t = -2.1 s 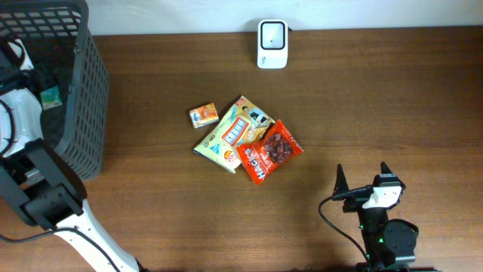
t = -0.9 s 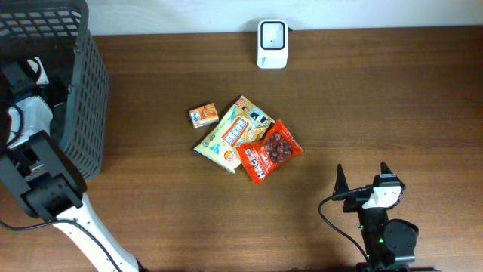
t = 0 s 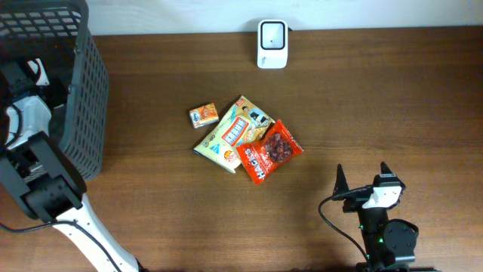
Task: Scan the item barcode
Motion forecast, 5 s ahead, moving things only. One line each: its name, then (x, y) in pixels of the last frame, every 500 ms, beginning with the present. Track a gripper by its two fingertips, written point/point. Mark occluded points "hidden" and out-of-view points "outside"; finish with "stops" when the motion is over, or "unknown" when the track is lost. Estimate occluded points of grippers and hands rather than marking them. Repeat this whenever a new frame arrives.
teal tissue pack: hidden hidden (114, 38) (206, 86) (229, 127) (229, 134) stops
robot's left gripper: (55, 96)/(55, 96) (17, 65)/(17, 65) (57, 25)/(57, 25) (216, 83)/(216, 83) (208, 105)/(239, 108) (169, 79)/(214, 82) (126, 94)/(177, 95) (139, 105)/(188, 104) (154, 130)/(199, 131) (160, 109)/(205, 109) (171, 111)/(213, 112)
robot's right gripper: (341, 166)/(380, 163) (341, 166)/(380, 163) (341, 166)/(380, 163) (341, 166)/(380, 163) (341, 166)/(380, 163) (341, 166)/(380, 163) (341, 166)/(380, 163) (341, 166)/(380, 163) (341, 166)/(380, 163) (340, 165)/(380, 163) (303, 199)/(335, 165)

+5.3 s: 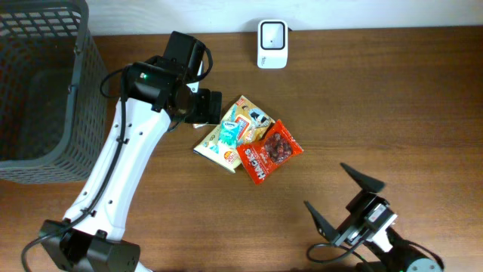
teal tissue pack: (229, 134) (229, 134) (229, 134) (229, 134) hidden hidden hidden hidden hidden hidden (220, 126)
red candy bag: (269, 151) (269, 151) (269, 151) (269, 151) (271, 151) (274, 152) (276, 153) (257, 134) hidden hidden (289, 144)
yellow snack bag: (233, 134) (233, 134) (233, 134) (233, 134) (234, 134) (235, 134) (236, 134) (226, 131) (226, 130) stops
robot's left gripper: (171, 111)/(213, 112) (173, 113)/(214, 113) (167, 108)/(208, 106) (202, 123)/(231, 123) (235, 148)/(257, 152) (235, 154)/(260, 156) (254, 152)/(254, 152) (236, 130)/(236, 130) (245, 114)/(245, 114) (252, 115)/(252, 115) (275, 144)/(298, 153)
robot's right gripper: (308, 201)/(341, 165) (297, 164)/(316, 127) (289, 139)/(307, 146) (292, 139)/(314, 150) (290, 142)/(312, 154) (303, 141)/(323, 157) (304, 142)/(326, 158) (306, 153)/(325, 164) (339, 137)/(369, 147) (388, 132)/(420, 151) (384, 129)/(418, 151)

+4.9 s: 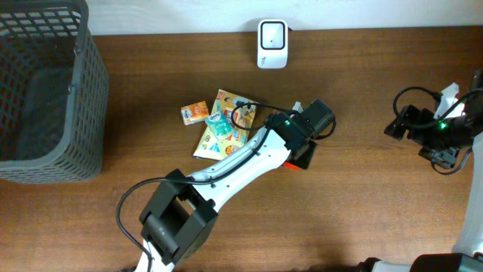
teal tissue pack: (219, 125) (223, 128) (223, 128) (212, 130) (208, 131) (209, 132) hidden hidden hidden hidden (183, 140)
red candy bag: (291, 145) (285, 141) (283, 141) (282, 141) (282, 141) (283, 142) (284, 143) (284, 143) (275, 141) (269, 139) (264, 138)
yellow snack bag: (225, 126) (226, 128) (226, 128) (226, 128) (226, 128) (226, 128) (214, 130) (200, 133) stops
small orange pack: (195, 113) (195, 113) (195, 113) hidden hidden hidden hidden (155, 116) (155, 116) (155, 116) hidden
robot's left gripper: (276, 144)/(300, 153) (247, 108)/(247, 108) (260, 129)/(260, 129) (224, 120)/(224, 120) (218, 121)/(218, 121) (240, 124)/(240, 124) (238, 126)/(238, 126) (219, 115)/(219, 115) (202, 121)/(236, 123) (201, 124)/(235, 126) (198, 111)/(234, 113)
robot's right gripper: (386, 130)/(418, 151) (376, 122)/(392, 130) (312, 124)/(312, 124) (292, 133)/(292, 133) (272, 136)/(273, 136) (285, 126)/(285, 126) (301, 128)/(301, 128) (298, 136)/(298, 136) (300, 147)/(300, 147) (298, 131)/(298, 131) (283, 120)/(284, 121)

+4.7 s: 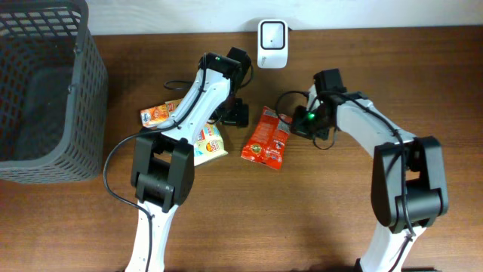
robot's left gripper: (203, 124)/(236, 126) (176, 101)/(216, 100) (143, 103)/(185, 97) (142, 107)/(184, 102) stops
robot's right gripper: (292, 131)/(292, 131) (283, 118)/(284, 118) (293, 132)/(293, 132) (280, 118)/(280, 118) (288, 109)/(289, 109) (254, 130)/(254, 130) (266, 123)/(266, 123) (252, 148)/(252, 148) (266, 115)/(266, 115) (258, 122)/(259, 122) (278, 109)/(293, 120)

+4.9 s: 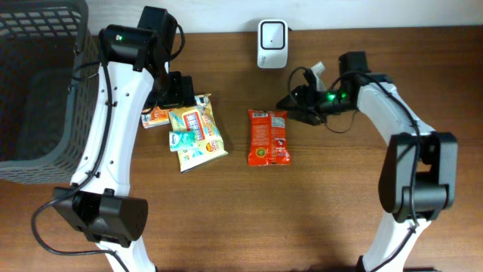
red candy bag: (269, 138) (260, 137) (254, 135) (262, 137) (271, 140) (278, 141) (278, 141) (283, 141) (283, 127) (281, 106) (280, 88)
robot's left gripper: (142, 110)/(184, 104) (142, 109)/(184, 103) (142, 110)/(184, 104) (142, 110)/(184, 104) (142, 110)/(184, 104) (146, 111)/(188, 104) (227, 131)/(252, 130) (259, 139)/(278, 137) (278, 136)/(278, 136) (271, 104)/(271, 104) (272, 81)/(272, 81)
robot's right gripper: (277, 107)/(288, 116) (266, 130)/(285, 138) (265, 138)/(265, 139) (271, 133)/(271, 133) (277, 111)/(278, 110) (282, 132)/(301, 135) (277, 133)/(294, 138) (285, 132)/(300, 140) (291, 133)/(305, 141) (318, 130)/(330, 140) (305, 133)/(319, 140)

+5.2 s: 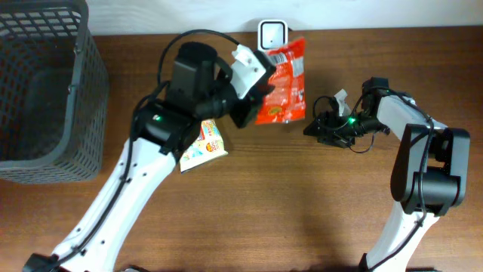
red candy bag: (280, 83) (282, 107) (274, 118) (265, 125) (256, 125) (254, 94) hidden (258, 131) stops
robot's left gripper: (270, 88)/(270, 88) (266, 111)/(266, 111) (266, 111)/(266, 111) (258, 105)/(258, 105) (235, 120)/(235, 120) (241, 99)/(241, 99) (260, 120)/(262, 122) (274, 111)/(290, 119) (164, 58)/(206, 60) (152, 61)/(194, 61) (152, 61)/(194, 61)
robot's right gripper: (306, 133)/(319, 140) (306, 132)/(319, 140) (306, 132)/(319, 140) (306, 130)/(319, 139) (306, 130)/(319, 139) (326, 128)/(339, 140) (341, 120)/(355, 134) (343, 116)/(358, 131) (277, 118)/(297, 123) (252, 118)/(274, 124) (254, 127)/(263, 130)

